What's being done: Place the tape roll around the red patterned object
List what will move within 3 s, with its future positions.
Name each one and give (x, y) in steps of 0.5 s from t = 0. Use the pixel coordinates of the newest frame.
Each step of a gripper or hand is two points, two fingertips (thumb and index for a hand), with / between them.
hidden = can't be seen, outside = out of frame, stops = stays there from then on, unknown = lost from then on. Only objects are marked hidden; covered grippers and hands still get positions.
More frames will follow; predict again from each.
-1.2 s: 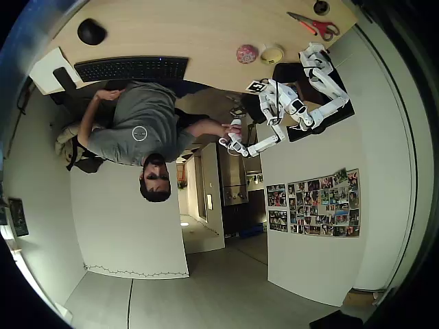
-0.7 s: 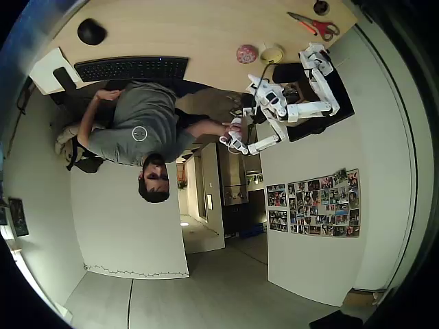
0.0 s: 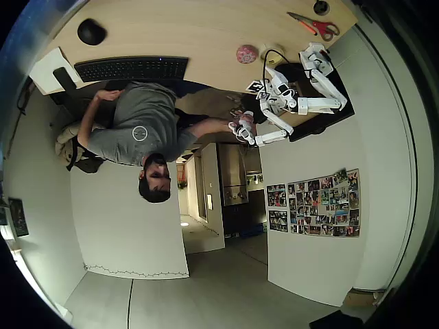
masking tape roll: (272, 54) (272, 54) (271, 52) (276, 55) (269, 55) (258, 53) (252, 53)
white robot gripper: (266, 67)/(261, 80) (266, 62)/(258, 74) (264, 58)/(261, 63) (270, 63)/(268, 68) (264, 64)/(260, 71) (254, 63)/(249, 73) (248, 63)/(243, 75)
hand on the right: (242, 119)/(232, 114) (240, 114)/(232, 108) (240, 112)/(232, 105) (241, 121)/(232, 115) (238, 124)/(229, 118) (234, 125)/(224, 119) (231, 126)/(222, 120)

